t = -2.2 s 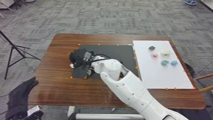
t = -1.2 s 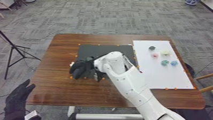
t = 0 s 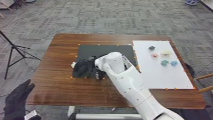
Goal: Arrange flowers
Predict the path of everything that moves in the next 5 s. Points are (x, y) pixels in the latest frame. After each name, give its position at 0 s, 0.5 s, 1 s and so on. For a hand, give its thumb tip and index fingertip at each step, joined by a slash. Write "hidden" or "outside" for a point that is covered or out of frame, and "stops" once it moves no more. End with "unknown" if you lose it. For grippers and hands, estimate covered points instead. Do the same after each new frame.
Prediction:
small white flower: (75, 65) (80, 65) (81, 68) stops
left hand: (34, 85)/(30, 80) (34, 85)/(30, 80) (34, 85)/(30, 80) (40, 91)/(37, 87) (52, 91)/(50, 86) (63, 62)/(62, 56) (64, 66)/(63, 60) (65, 71)/(64, 64) (65, 72)/(64, 66) (65, 70)/(64, 64) (64, 68)/(63, 62)
right hand: (76, 76)/(74, 69) (83, 76)/(80, 70) (81, 76)/(76, 70) (89, 58)/(85, 50) (147, 52)/(147, 46) (152, 60)/(152, 54) (156, 61)/(155, 57) (159, 63)/(157, 60) (147, 61)/(144, 59) (110, 54)/(107, 52) (91, 56)/(89, 54)

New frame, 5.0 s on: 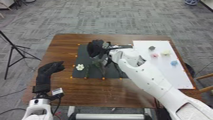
teal flower: hidden hidden hidden hidden (88, 57) (87, 49) (87, 57) (86, 56) (85, 55) (84, 49) hidden
left hand: (64, 68)/(63, 62) (65, 66)/(64, 60) (66, 66)/(65, 60) (66, 66)/(66, 60) (67, 67)/(66, 61) (69, 69)/(67, 63) (70, 68)/(69, 62) (71, 67)/(70, 62) (72, 67)/(71, 61) (73, 67)/(72, 61) (75, 66)/(74, 60)
right hand: (91, 56)/(89, 54) (90, 59)/(88, 56) (88, 61)/(85, 59) (88, 62)/(85, 59) (86, 57)/(82, 51) (85, 49)/(81, 41) (84, 58)/(81, 51) (84, 57)/(81, 49) (83, 56)/(81, 48) (85, 51)/(82, 43) (91, 58)/(87, 50)

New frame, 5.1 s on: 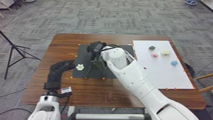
left hand: (76, 66)/(74, 60) (75, 66)/(74, 61) (73, 68)/(72, 62) (72, 72)/(71, 66) (72, 74)/(71, 68) (72, 75)/(71, 69) (72, 75)/(71, 70) (68, 75)/(67, 69) (63, 71)/(61, 65) (62, 69)/(61, 63) (66, 69)/(64, 63)
right hand: (92, 59)/(89, 51) (86, 59)/(83, 50) (92, 42)/(89, 30) (138, 44)/(139, 36) (161, 53)/(163, 47) (167, 61)/(169, 56) (167, 64)/(168, 60) (151, 54)/(150, 52) (121, 57)/(118, 55) (101, 60)/(98, 58) (98, 62)/(94, 59)

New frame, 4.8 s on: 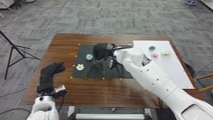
left hand: (65, 68)/(63, 62) (67, 70)/(66, 65) (68, 71)/(67, 66) (68, 73)/(67, 68) (68, 74)/(67, 68) (69, 74)/(68, 69) stops
right hand: (97, 59)/(95, 57) (98, 64)/(94, 60) (103, 60)/(101, 54) (136, 52)/(137, 44) (149, 56)/(150, 50) (153, 60)/(153, 56) (149, 60)/(150, 56) (149, 60)/(150, 56) (151, 59)/(151, 55) (144, 59)/(144, 55) (124, 59)/(123, 57)

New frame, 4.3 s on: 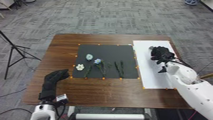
large cream flower: hidden hidden (165, 53) (165, 53) (165, 53) hidden (165, 53) (163, 53) (161, 53) (159, 51) (158, 50)
right hand: (151, 59)/(152, 55) (132, 59)/(131, 56) (113, 59)/(111, 57) (105, 58)/(103, 55) (106, 56)/(104, 50) (131, 50)/(132, 41) (159, 52)/(164, 43) (165, 57)/(169, 50) (161, 57)/(165, 50) (157, 55)/(163, 47) (156, 53)/(160, 47)

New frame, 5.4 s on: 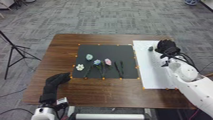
large cream flower: (158, 51) (146, 42) (127, 57) (117, 62) stops
dark green flower: (151, 49) (152, 50) hidden hidden hidden (152, 50) (151, 50) (149, 50) (145, 53) (137, 61) (132, 66)
left hand: (70, 78)/(70, 73) (70, 78)/(70, 73) (70, 78)/(70, 73) (71, 78)/(70, 73) (72, 78)/(71, 73) (73, 78)/(73, 73) (74, 78)/(73, 73) stops
right hand: (156, 50)/(158, 47) (147, 45)/(149, 41) (130, 59)/(129, 54) (120, 63)/(118, 58) (127, 61)/(125, 55) (139, 43)/(142, 34) (149, 50)/(153, 43) (146, 50)/(149, 46) (142, 52)/(144, 49) (134, 61)/(136, 57) (130, 65)/(132, 61)

